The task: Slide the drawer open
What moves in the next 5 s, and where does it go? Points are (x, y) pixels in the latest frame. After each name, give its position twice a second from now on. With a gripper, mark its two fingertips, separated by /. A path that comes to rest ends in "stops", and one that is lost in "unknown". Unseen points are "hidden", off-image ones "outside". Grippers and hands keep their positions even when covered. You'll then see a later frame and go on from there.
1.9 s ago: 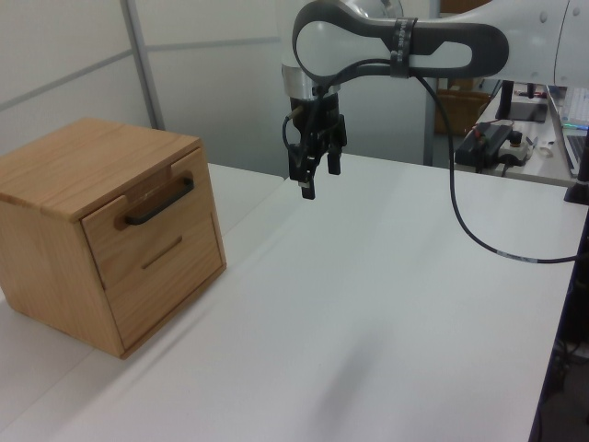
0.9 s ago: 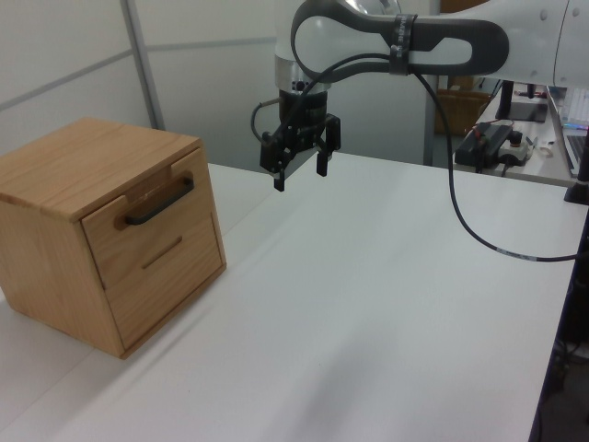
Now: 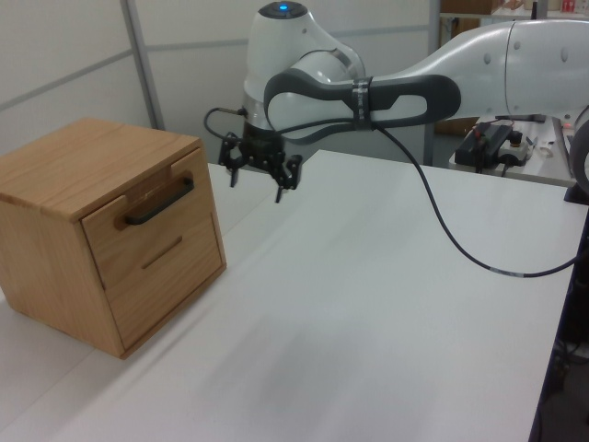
wooden drawer with black handle: (114, 209) (114, 209) (114, 209) (116, 210) (120, 211) (126, 212) stops
gripper: (277, 199)/(236, 184) (231, 193)/(192, 171) (207, 205)/(172, 185) (194, 216)/(169, 201) (176, 212)/(168, 207) (181, 213)/(174, 208) (199, 195)/(194, 190) (210, 193)/(204, 188) (210, 190)/(205, 186) (208, 203)/(189, 188) (197, 218)/(181, 206)

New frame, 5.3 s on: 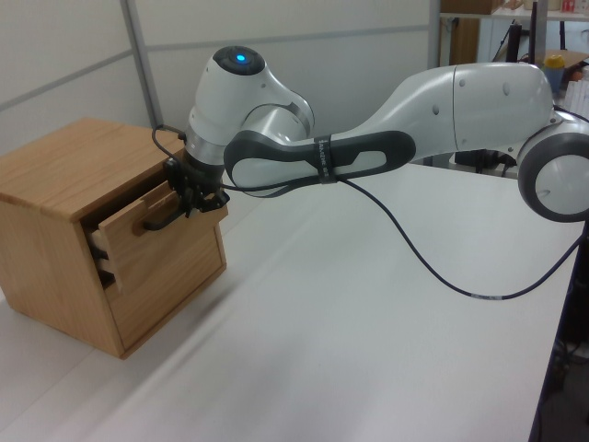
wooden drawer with black handle: (130, 214) (134, 215) (151, 221) (170, 226) (189, 232) (202, 236) (199, 235) (193, 234) stops
gripper: (190, 213)/(184, 208) (192, 214)/(187, 209) (214, 218)/(209, 214) (243, 228)/(237, 224) (266, 237)/(260, 233) (282, 242)/(276, 239) (287, 241)/(269, 232) (297, 236)/(255, 217) (304, 213)/(252, 209) (324, 206)/(282, 224) (339, 196)/(307, 220)

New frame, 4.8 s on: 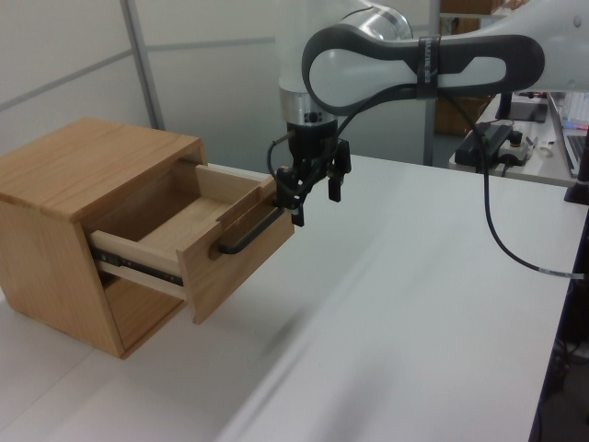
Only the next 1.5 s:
gripper: (334, 201)/(299, 224) (343, 191)/(312, 216) (345, 189)/(314, 214) (347, 179)/(316, 204)

